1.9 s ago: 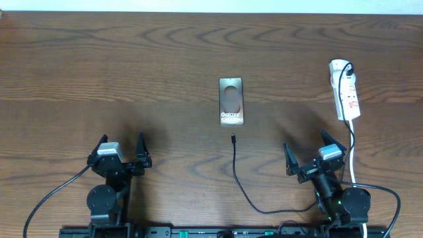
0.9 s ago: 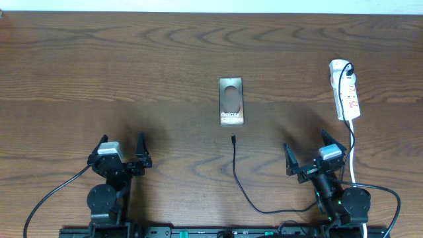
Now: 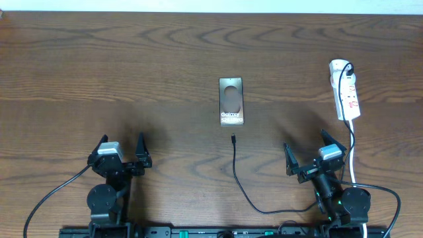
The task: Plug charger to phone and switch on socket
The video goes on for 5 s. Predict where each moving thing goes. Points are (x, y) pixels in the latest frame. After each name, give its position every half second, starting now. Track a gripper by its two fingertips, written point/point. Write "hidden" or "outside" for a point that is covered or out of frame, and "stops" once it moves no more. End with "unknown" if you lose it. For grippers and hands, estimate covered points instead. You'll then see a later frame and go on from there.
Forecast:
robot's left gripper: (107, 137)/(141, 135) (107, 137)/(141, 135) (107, 137)/(141, 135) (108, 137)/(141, 135) (119, 141)/(151, 141) (115, 124)/(150, 121) (153, 108)/(178, 97) (173, 103)/(174, 102) (187, 113)/(188, 113) (193, 114)/(212, 112) (202, 100)/(232, 99)

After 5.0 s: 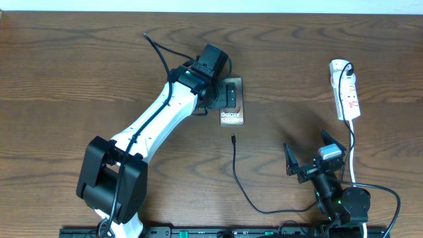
Galaxy smartphone: (231, 101) (231, 101) (231, 101) (231, 101) (231, 101) (228, 104) (218, 116) stops
robot's left gripper: (202, 100)/(232, 99) (209, 94)/(238, 95) (220, 102)/(248, 104) (221, 98)/(249, 101) (219, 100)/(247, 103) (218, 105)/(240, 106) (207, 118)/(229, 119) (205, 116)/(232, 117) (203, 117)/(231, 117) (202, 122)/(230, 122) (202, 122)/(230, 122)

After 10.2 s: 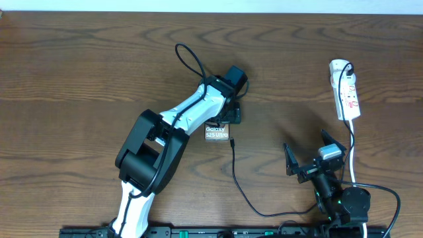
Galaxy smartphone: (217, 118) (218, 117) (217, 118) (216, 119) (223, 121) (230, 123) (233, 125) stops
robot's left gripper: (202, 121)/(231, 121) (207, 118)/(231, 119) (207, 118)/(230, 119) (208, 120)/(230, 120) (221, 126)/(242, 125) (223, 127)/(244, 125) (225, 127)/(245, 126) (228, 131)/(248, 129) (227, 130)/(247, 129) stops
robot's right gripper: (285, 144)/(319, 132) (285, 144)/(319, 132) (285, 144)/(319, 132) (285, 144)/(319, 132) (279, 147)/(306, 139) (259, 127)/(274, 123) (238, 135)/(250, 134) (226, 137)/(236, 137) (227, 137)/(234, 137) (230, 137)/(234, 137) (231, 137)/(233, 137)

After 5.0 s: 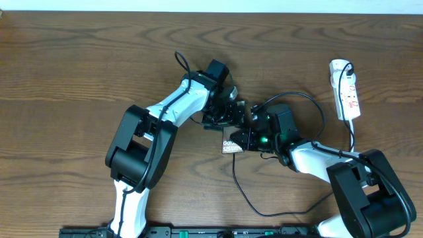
Galaxy smartphone: (234, 127) (232, 128) (234, 98) (237, 87) (239, 85) (224, 99) (204, 111) (199, 122) (197, 125) (197, 124) (188, 102)
robot's left gripper: (224, 130)/(249, 128) (224, 129)/(249, 127) (236, 102)/(252, 100) (244, 88)/(249, 89) (249, 88)/(249, 88) (235, 100)/(236, 100) (203, 117)/(204, 117) (200, 126)/(201, 126) (199, 128)/(200, 128) (198, 130)/(200, 130) (196, 98)/(197, 97)
robot's right gripper: (231, 137)/(233, 137) (231, 136)/(231, 136) (233, 109)/(233, 109) (235, 99)/(235, 99) (234, 101)/(234, 101) (229, 114)/(232, 116) (234, 133)/(250, 141) (235, 129)/(252, 137) (235, 129)/(252, 137) (236, 126)/(253, 135) (239, 139)/(249, 144)

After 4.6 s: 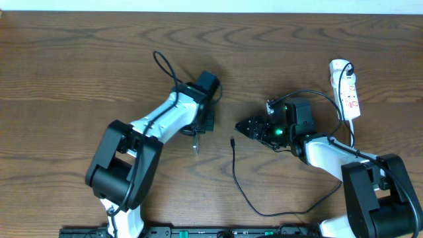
Galaxy smartphone: (197, 124) (187, 98) (183, 88) (184, 91) stops
black charging cable: (297, 213) (297, 213) (301, 214) (308, 215) (311, 216) (310, 214) (308, 212) stops
robot's left gripper: (199, 130)/(200, 130) (192, 91)/(193, 91) (192, 89)/(193, 89) (193, 93)/(194, 93) stops
robot's right gripper: (237, 126)/(253, 135) (240, 140)/(251, 145) (227, 155)/(242, 156) (252, 161)/(258, 161) (255, 161)/(265, 163) (249, 159)/(251, 160) (250, 156)/(250, 156) (253, 145)/(256, 146) (254, 141)/(258, 142) (252, 137)/(260, 139) (255, 137)/(261, 138)

